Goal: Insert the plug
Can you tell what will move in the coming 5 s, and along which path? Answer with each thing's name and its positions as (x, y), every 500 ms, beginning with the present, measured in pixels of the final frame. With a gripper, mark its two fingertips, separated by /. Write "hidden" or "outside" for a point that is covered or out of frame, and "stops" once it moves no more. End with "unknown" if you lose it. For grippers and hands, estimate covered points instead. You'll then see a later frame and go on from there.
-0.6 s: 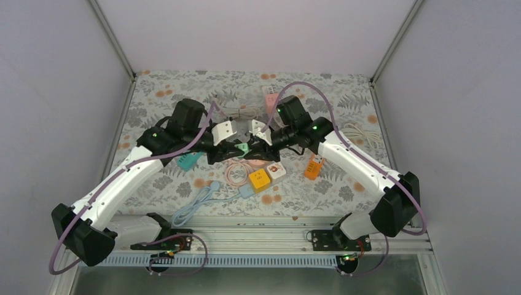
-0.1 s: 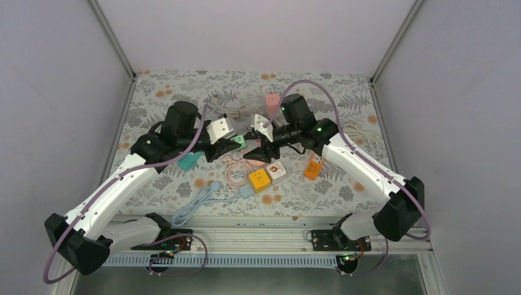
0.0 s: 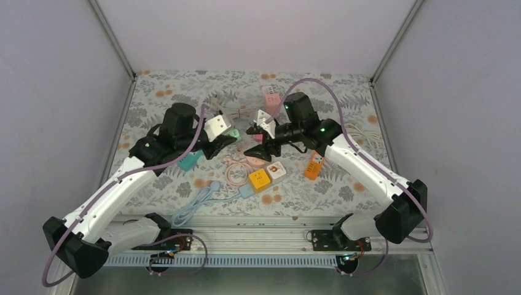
small green plug: (234, 136) (216, 141) (199, 146) (195, 147) (196, 147) (196, 147) (202, 146) (208, 145) hidden hidden hidden
teal power strip with pink plug: (195, 155) (195, 155) (195, 155) (195, 155) (195, 155) (195, 155) (200, 154) (210, 151) (217, 148) stops
bundled white cord: (238, 112) (238, 112) (238, 112) (238, 112) (238, 112) (238, 112) (240, 111) (243, 107) stops
robot's left gripper: (231, 131)/(235, 138) (197, 142)/(203, 146) (189, 143)/(195, 146) (192, 145)/(198, 148) (190, 143)/(196, 146) (192, 143)/(197, 147) (196, 144)/(201, 147) (212, 141)/(218, 144) (213, 142)/(219, 144) (217, 138)/(223, 139) (212, 140)/(219, 140)
robot's right gripper: (245, 153)/(248, 132) (248, 143)/(255, 123) (242, 135)/(253, 115) (246, 133)/(260, 122) (246, 133)/(261, 121) (246, 132)/(261, 121) (246, 133)/(261, 122) (246, 133)/(261, 122) (248, 132)/(263, 122) (249, 131)/(266, 122) (265, 120)/(286, 121)

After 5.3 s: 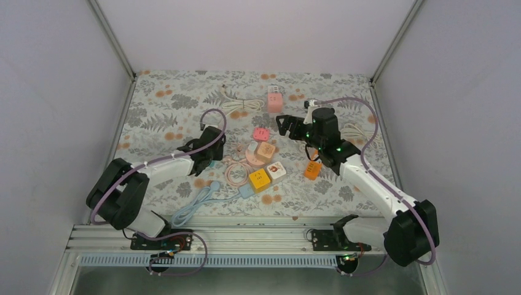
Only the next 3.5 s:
robot's left gripper: (204, 143)/(219, 145) (185, 130)/(211, 127) (159, 119)/(186, 114) (124, 117)/(155, 109) (104, 122)/(137, 112) (105, 122)/(138, 111) (121, 121)/(153, 113) (114, 126)/(146, 116)
robot's right gripper: (278, 117)/(299, 121) (295, 118)/(318, 124) (329, 119)/(354, 132) (384, 121)/(409, 143) (400, 130)/(422, 154) (399, 130)/(422, 154) (371, 115)/(400, 134) (413, 107)/(443, 133)

